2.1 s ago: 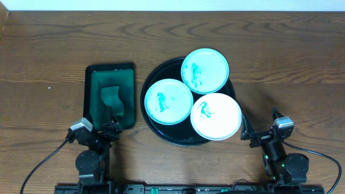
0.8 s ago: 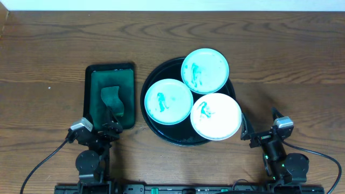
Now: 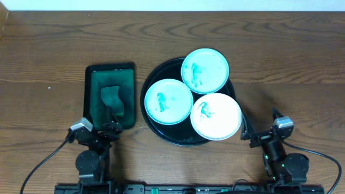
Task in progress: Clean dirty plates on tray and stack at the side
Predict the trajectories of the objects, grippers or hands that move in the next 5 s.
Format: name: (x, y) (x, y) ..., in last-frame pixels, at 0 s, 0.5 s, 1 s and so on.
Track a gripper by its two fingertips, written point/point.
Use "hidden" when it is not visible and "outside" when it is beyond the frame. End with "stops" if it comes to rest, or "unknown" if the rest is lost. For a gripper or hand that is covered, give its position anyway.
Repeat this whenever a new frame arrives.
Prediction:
robot's left gripper: (90, 114)/(109, 107) (94, 113)/(112, 107) (99, 108)/(118, 101) (100, 105)/(121, 96) (101, 108)/(122, 100) stops
robot's right gripper: (244, 114)/(271, 108) (244, 114)/(271, 108) (244, 114)/(271, 108) (244, 114)/(271, 108) (243, 114)/(269, 108) (235, 119)/(259, 109) (226, 101)/(249, 92) (190, 98)/(209, 87) (183, 94)/(195, 91) (185, 95)/(196, 94) (188, 98)/(188, 98)

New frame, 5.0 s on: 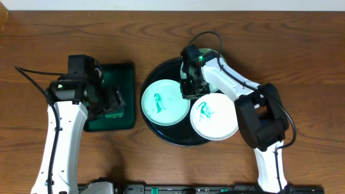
green sponge: (112, 101) (112, 101) (112, 101) (112, 101) (113, 100) (116, 94) (112, 86) (112, 84) (111, 75) (112, 89) (115, 97)
robot's left gripper: (101, 108)/(122, 100) (101, 102)/(121, 93) (105, 99)/(113, 97) (109, 103)/(116, 101) (113, 101)/(114, 101) (115, 88)/(116, 88) (111, 85)/(112, 85) (111, 85)/(112, 84) (110, 72)/(111, 72) (111, 88)/(112, 88) (114, 95)/(115, 95)

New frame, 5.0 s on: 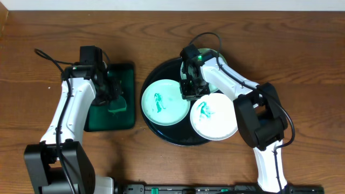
green sponge: (115, 97) (117, 99) (146, 93) (158, 98) (171, 102) (160, 101) (154, 100) (169, 100) (164, 101) (158, 102) (153, 93)
robot's left gripper: (114, 95)/(115, 95) (116, 96)/(117, 96) (150, 89)/(151, 89) (156, 98)/(157, 98) (179, 105)/(180, 104) (154, 103)/(155, 103) (153, 101)/(154, 100) (175, 102)/(176, 102) (175, 104)/(176, 104) (154, 104)/(155, 104) (148, 93)/(149, 93)

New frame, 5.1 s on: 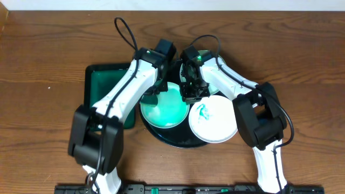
green sponge: (153, 91) (125, 84) (118, 97) (118, 101) stops
mint green plate: (165, 105) (165, 105) (165, 105) (168, 102) (172, 98) (184, 82) (179, 77) (184, 80) (186, 78) (187, 78) (191, 73)
robot's left gripper: (149, 89)/(150, 89) (119, 82)/(120, 82) (114, 98)/(115, 98) (110, 102)/(122, 97) stops
robot's right gripper: (188, 103)/(188, 103) (187, 103)/(187, 103) (187, 102)/(187, 102) (184, 92)/(184, 92) (192, 85)/(192, 85) (203, 71)/(203, 71) (201, 67)/(201, 67) (190, 69)/(190, 69) (191, 68)/(191, 68) (191, 69)/(191, 69) (191, 62)/(191, 62)

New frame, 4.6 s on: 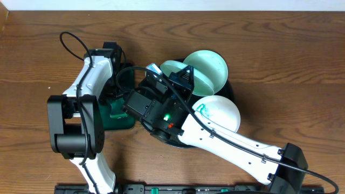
mint green plate: (187, 78) (192, 72) (190, 75) (187, 79) (185, 83) (182, 87) (175, 85) (218, 60) (269, 54) (281, 66) (278, 73)
robot's right gripper: (191, 68)/(191, 68) (191, 61)/(191, 61) (188, 63)/(188, 63) (191, 71)/(191, 71) (186, 74)/(186, 74) (188, 75)/(188, 75) (183, 81)/(183, 81) (236, 58)/(236, 58) (303, 60)/(303, 60) (304, 79)/(304, 79) (295, 85)/(305, 90)

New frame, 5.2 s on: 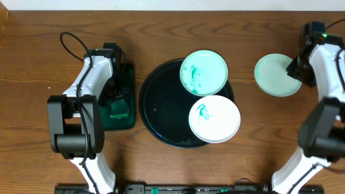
green sponge: (118, 102) (118, 102) (118, 102) (118, 102) (118, 102) (118, 102) (118, 102) (118, 102) (117, 103) (118, 101) (112, 75)
white plate: (215, 119) (215, 119) (215, 119) (213, 119) (204, 120) (193, 121) (189, 116) stops
robot's left gripper: (107, 105)/(124, 99) (107, 105)/(124, 99) (107, 105)/(124, 99) (107, 105)/(124, 99) (107, 105)/(124, 99) (107, 105)/(124, 99) (115, 102)/(117, 102) (108, 101)/(123, 97) (117, 102)/(122, 101) (118, 98)/(119, 98) (109, 72)/(110, 71)
robot's right gripper: (298, 77)/(310, 83) (257, 74)/(271, 77) (235, 111)/(247, 113) (231, 121)/(237, 122) (228, 121)/(228, 121) (213, 109)/(213, 109) (210, 111)/(210, 111) stops

